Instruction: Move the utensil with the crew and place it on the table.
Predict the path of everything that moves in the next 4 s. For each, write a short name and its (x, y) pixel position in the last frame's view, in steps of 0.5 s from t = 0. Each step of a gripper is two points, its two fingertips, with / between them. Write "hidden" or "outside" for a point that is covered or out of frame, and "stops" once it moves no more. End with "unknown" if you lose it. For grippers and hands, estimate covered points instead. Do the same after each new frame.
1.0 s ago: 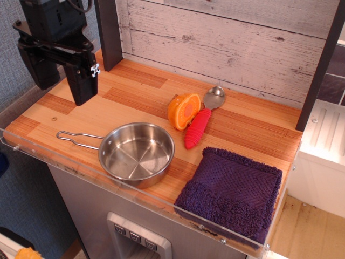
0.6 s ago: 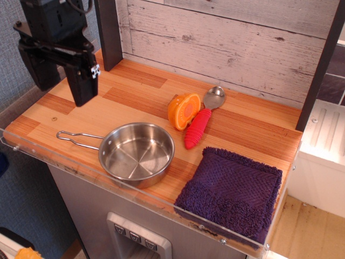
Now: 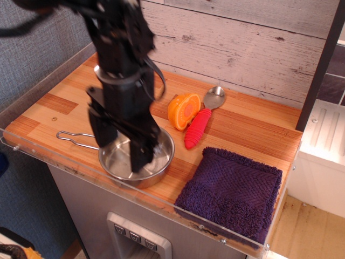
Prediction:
small steel pan with wire handle: (134, 154) (134, 154) (134, 154) (131, 154) (125, 151) (96, 109) (120, 100) (121, 88) (122, 87)
black robot gripper: (106, 146)/(139, 170) (130, 159)/(160, 183) (143, 164)/(173, 188) (146, 172)/(157, 183) (143, 165)/(148, 168) (107, 119)/(112, 121) (130, 107)/(135, 110) (134, 100)/(138, 102) (135, 104)/(140, 107)

